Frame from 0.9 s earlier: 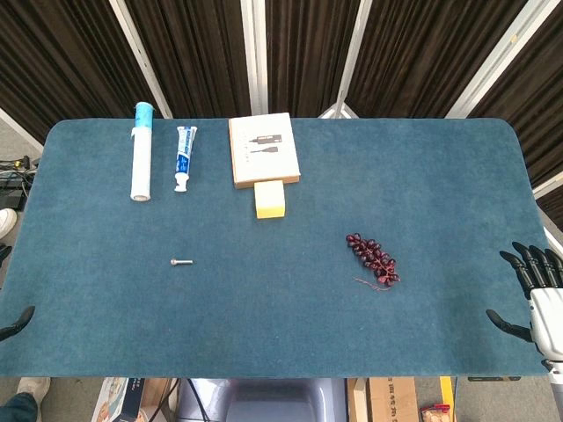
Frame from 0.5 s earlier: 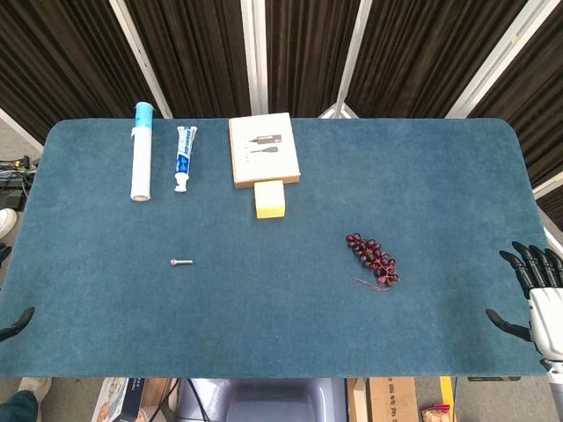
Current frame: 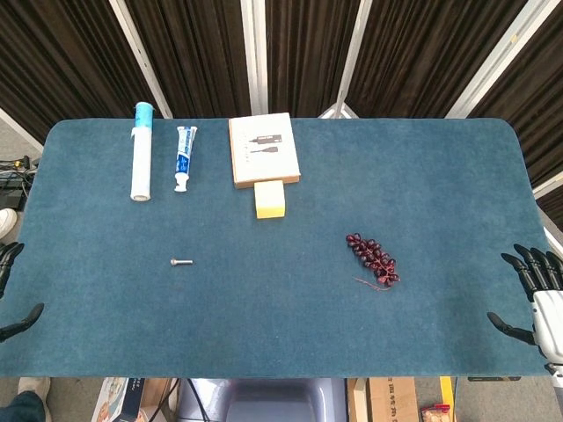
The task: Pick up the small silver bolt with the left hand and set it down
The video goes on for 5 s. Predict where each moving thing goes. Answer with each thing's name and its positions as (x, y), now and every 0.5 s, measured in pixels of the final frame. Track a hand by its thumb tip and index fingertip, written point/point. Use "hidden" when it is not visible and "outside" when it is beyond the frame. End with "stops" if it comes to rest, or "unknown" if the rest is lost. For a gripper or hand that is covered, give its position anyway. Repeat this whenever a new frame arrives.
left robot hand: (42, 305)/(23, 244) (76, 276)/(71, 217) (133, 269)/(140, 228) (168, 267)/(173, 237) (179, 271)/(183, 245) (187, 271)/(189, 251) (191, 270)/(192, 255) (189, 269)/(191, 257) (185, 268)/(188, 258) stops

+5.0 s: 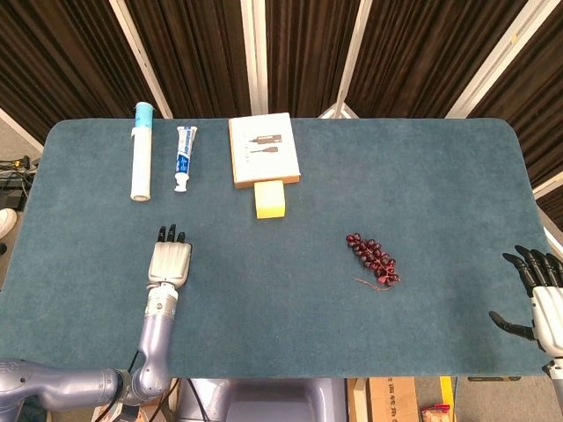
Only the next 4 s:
small silver bolt: hidden (181, 262) (191, 260) (197, 257) (195, 257) (191, 264) (185, 266) stops
left robot hand: (184, 266)/(186, 259) (189, 266)/(191, 259) (196, 264)/(197, 258) (199, 260)/(200, 254) (195, 261)/(196, 254) (192, 267)/(193, 261) (186, 269)/(187, 263) (179, 268)/(185, 244) (160, 264)/(166, 224)
right robot hand: (490, 313)/(503, 255) (490, 312)/(503, 255) (488, 313)/(502, 255) (486, 313)/(499, 255) (484, 314)/(496, 256) (483, 313)/(495, 256) stops

